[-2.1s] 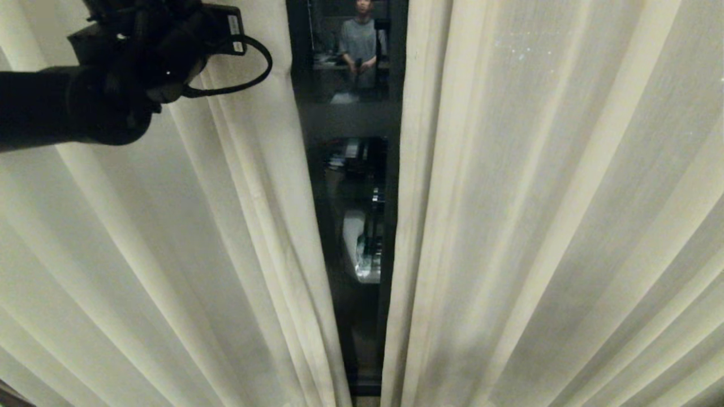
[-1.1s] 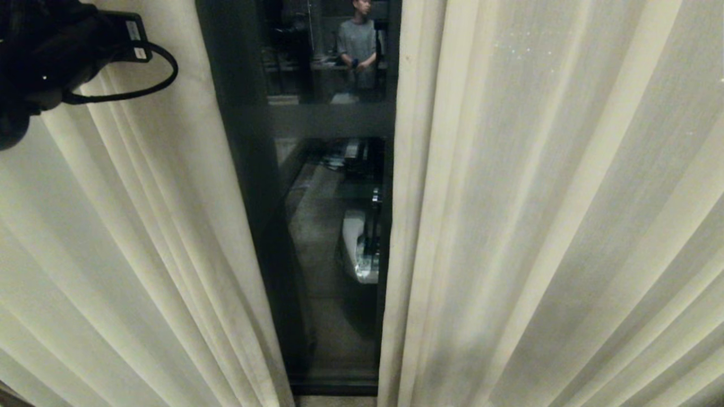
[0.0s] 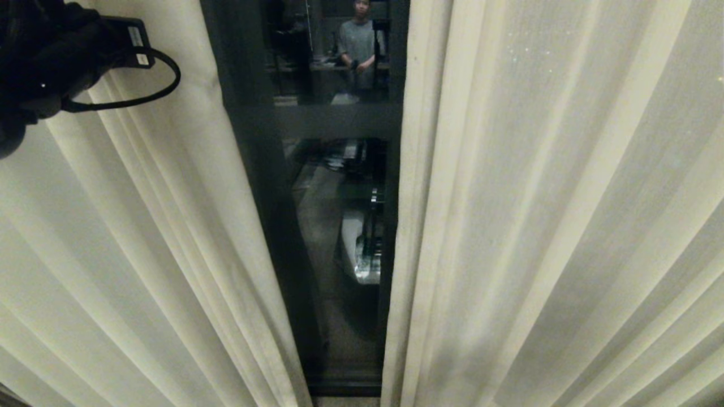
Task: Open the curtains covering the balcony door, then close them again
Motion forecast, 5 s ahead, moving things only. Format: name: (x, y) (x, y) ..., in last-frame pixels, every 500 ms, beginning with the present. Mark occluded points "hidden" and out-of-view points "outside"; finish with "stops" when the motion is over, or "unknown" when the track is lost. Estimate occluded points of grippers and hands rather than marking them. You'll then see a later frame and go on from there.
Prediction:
cream sheer curtain: (129, 222) (133, 224) (130, 223) (128, 222) (127, 222) (129, 222) (127, 223) (123, 222) (115, 224) (91, 237) (72, 271)
cream sheer curtain: (560, 206) (591, 213) (620, 224) (641, 243) (661, 275) (668, 302) (673, 335) stops
robot's left gripper: (122, 27) (120, 29) (121, 31) (121, 32) (121, 32) (121, 32) (120, 34) (118, 30) (78, 12) outside outside

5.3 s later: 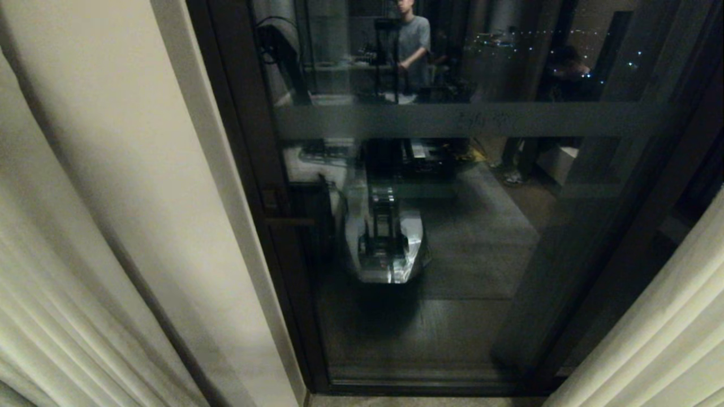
cream sheer curtain: (62, 288) (65, 276) (69, 270) (73, 265) (77, 260) (80, 256) (84, 252) stops
robot's left gripper: outside outside outside outside outside outside outside outside outside (1, 235) (45, 388)

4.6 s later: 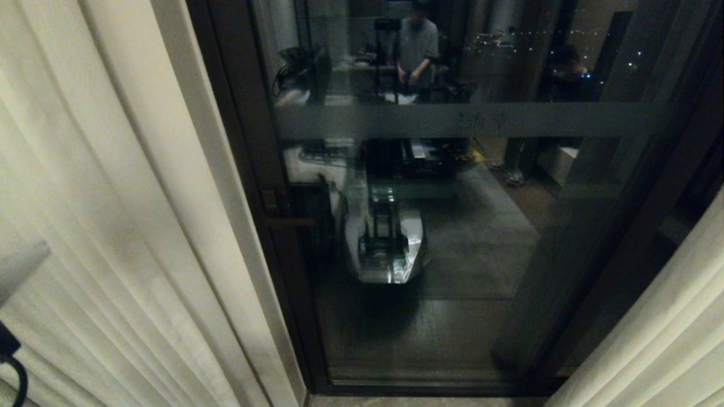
cream sheer curtain: (88, 250) (88, 250) (88, 250) (88, 250) (88, 250) (88, 250) (88, 250) (87, 251) (79, 261) (68, 282) (58, 300)
cream sheer curtain: (673, 335) (673, 335) (673, 335) (673, 335) (673, 335) (673, 335) (673, 335) (672, 331) (667, 308) (656, 272) (640, 240)
robot's left gripper: (16, 270) outside outside stops

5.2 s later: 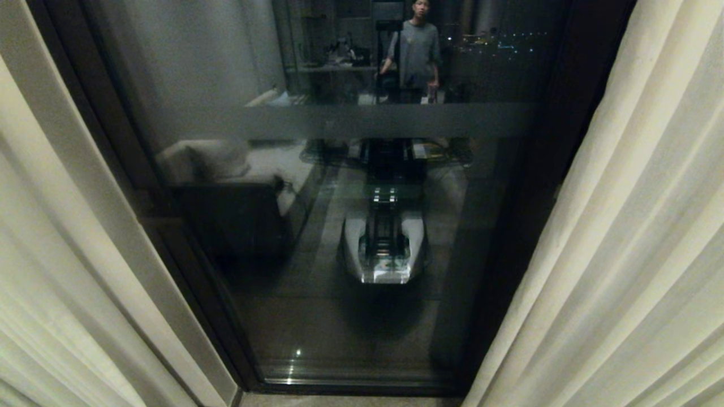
robot's right gripper: outside outside outside outside outside outside outside (695, 136) (696, 111) (671, 91) (632, 75)

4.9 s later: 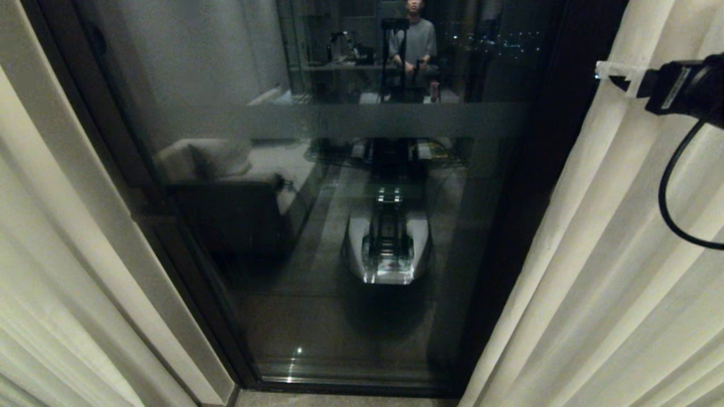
robot's right gripper: (643, 74) (613, 73) (601, 71) (600, 76) (612, 77) (633, 74) (638, 79) (638, 85) (642, 96) stops

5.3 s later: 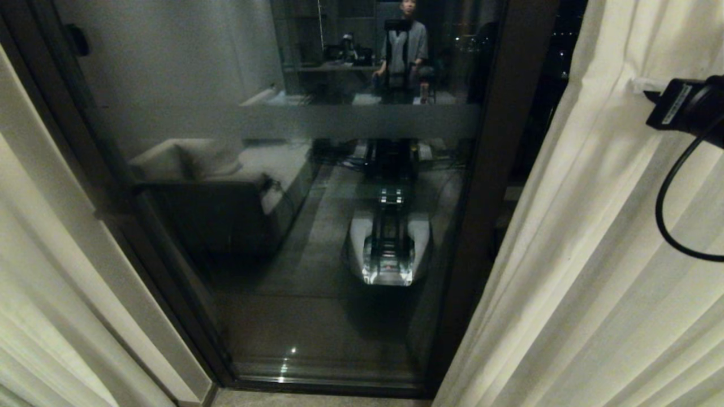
cream sheer curtain: (51, 324) (47, 338) (42, 350) (37, 359) (33, 367) (27, 376) (22, 383) (17, 389) (11, 395) (7, 399) (2, 404)
cream sheer curtain: (620, 224) (616, 222) (616, 222) (617, 222) (617, 223) (612, 221) (607, 219) (602, 217) stops
robot's right gripper: (645, 98) (655, 95) (657, 97) (659, 97) (663, 97) (666, 97) (666, 98) stops

